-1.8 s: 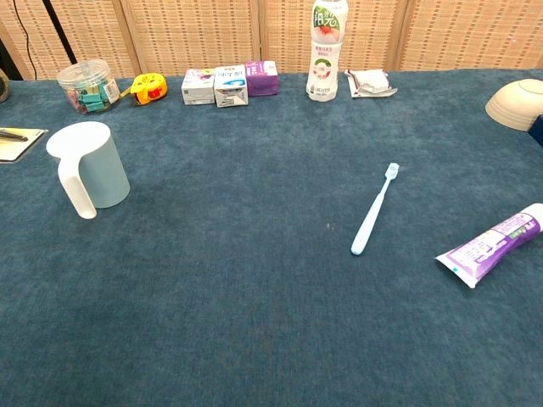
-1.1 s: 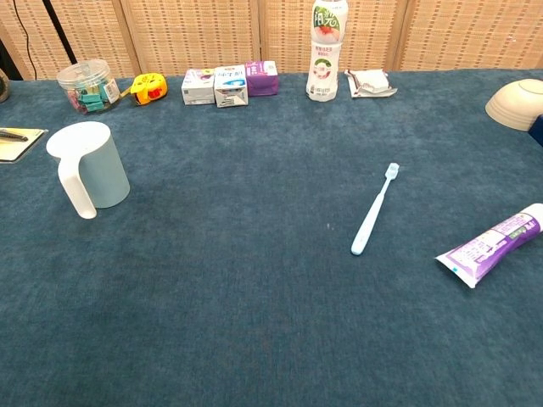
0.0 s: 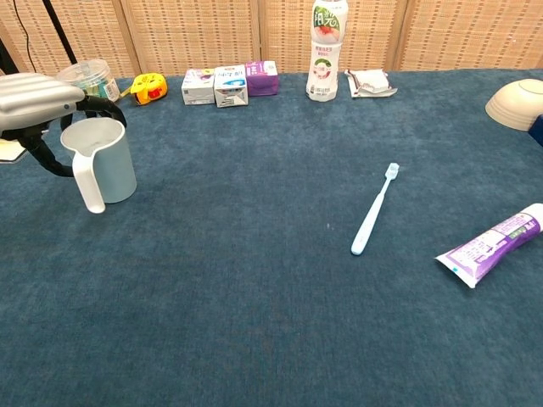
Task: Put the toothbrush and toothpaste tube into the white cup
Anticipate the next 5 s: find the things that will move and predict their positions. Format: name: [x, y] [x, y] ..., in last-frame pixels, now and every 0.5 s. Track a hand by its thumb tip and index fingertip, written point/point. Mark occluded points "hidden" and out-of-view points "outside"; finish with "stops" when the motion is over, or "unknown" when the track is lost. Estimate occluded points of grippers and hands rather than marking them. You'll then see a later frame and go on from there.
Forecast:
white and pale blue cup: [100, 162] [170, 151] [230, 143] [245, 150] stops
left robot hand: [76, 173]/[126, 126] [151, 163]/[195, 113] [215, 156]/[254, 105] [226, 157]/[266, 105] [204, 131]/[252, 60] outside outside outside outside outside outside
right robot hand: outside outside outside outside outside [541, 182]/[502, 103] [496, 210]/[427, 127] [426, 206]/[365, 125] [378, 176]/[348, 101] [362, 167]/[345, 94] [383, 172]/[364, 102]

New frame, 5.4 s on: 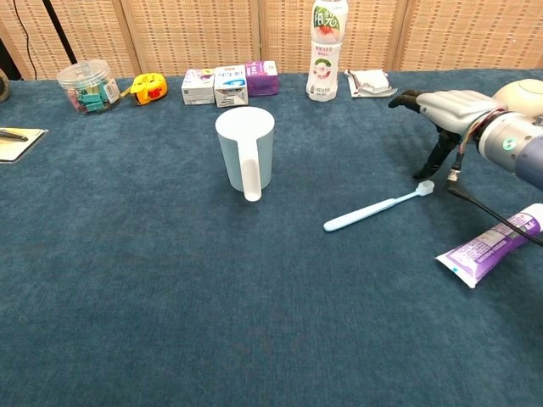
light blue toothbrush: [378, 207] [378, 208] [378, 208] [378, 208] [378, 208] [378, 208] [378, 208] [378, 208] [379, 209] [382, 179] [359, 103]
right robot hand: [413, 177]/[389, 106] [442, 173]/[411, 109] [426, 188]/[394, 144] [394, 202]/[373, 174] [382, 212]/[366, 190] [374, 219]/[359, 199] [369, 221]/[358, 205] [367, 220]/[360, 209] [367, 220]/[361, 210] [368, 188]/[363, 176] [346, 106]/[343, 92]

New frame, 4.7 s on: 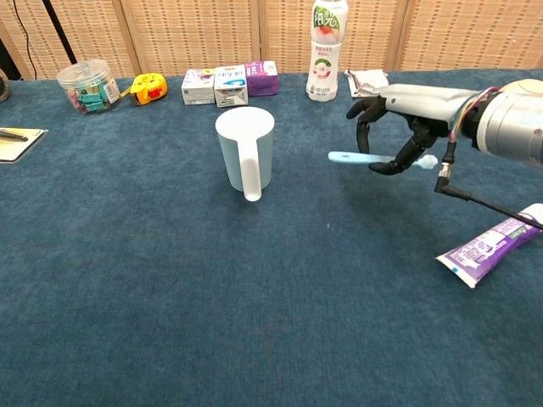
light blue toothbrush: [383, 159] [343, 66] [260, 44] [220, 51] [202, 60] [219, 100] [226, 119] stops
right robot hand: [369, 166]/[365, 153] [331, 66]/[328, 51] [239, 27]/[243, 14] [200, 35]/[206, 21] [187, 52]/[194, 38] [201, 72]/[198, 53] [254, 80]/[237, 47] [450, 148]/[397, 103] [537, 207]/[473, 153] [538, 240]/[468, 190] [517, 260]/[455, 223]

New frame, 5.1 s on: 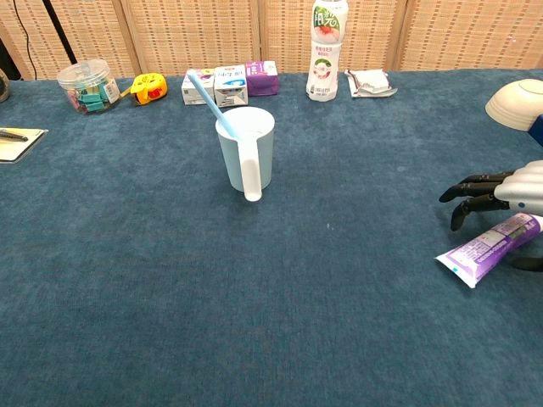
purple toothpaste tube: [493, 244] [493, 244] [492, 248] [479, 219] [454, 144] [366, 35] [273, 25] [253, 37] [253, 39] [251, 52] [245, 66]
right robot hand: [512, 264]/[454, 230] [494, 270]/[451, 244] [480, 274]/[449, 254] [458, 235]/[433, 214] [421, 147]/[402, 124] [331, 2]/[325, 0] [257, 0]/[255, 0] [236, 0]/[239, 0] [241, 0]/[243, 0] [236, 5]/[243, 1] [229, 25]/[236, 8]

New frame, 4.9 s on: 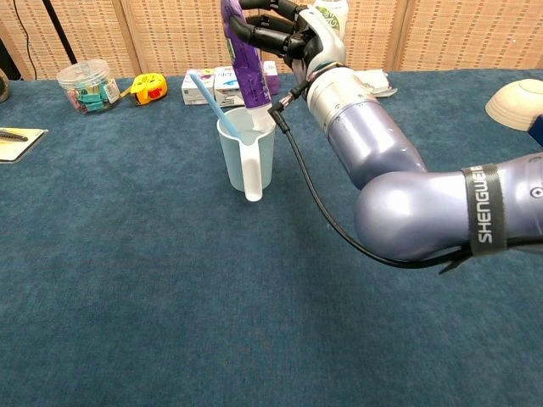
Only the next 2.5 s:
light blue toothbrush: [226, 120] [227, 123] [236, 116] [253, 111] stops
purple toothpaste tube: [246, 63] [240, 81] [227, 92] [238, 121] stops
right robot hand: [231, 20]/[238, 3] [223, 45]/[231, 28] [212, 59]/[216, 38] [228, 51]/[236, 23] [282, 10]/[291, 0] [356, 0]/[361, 0]

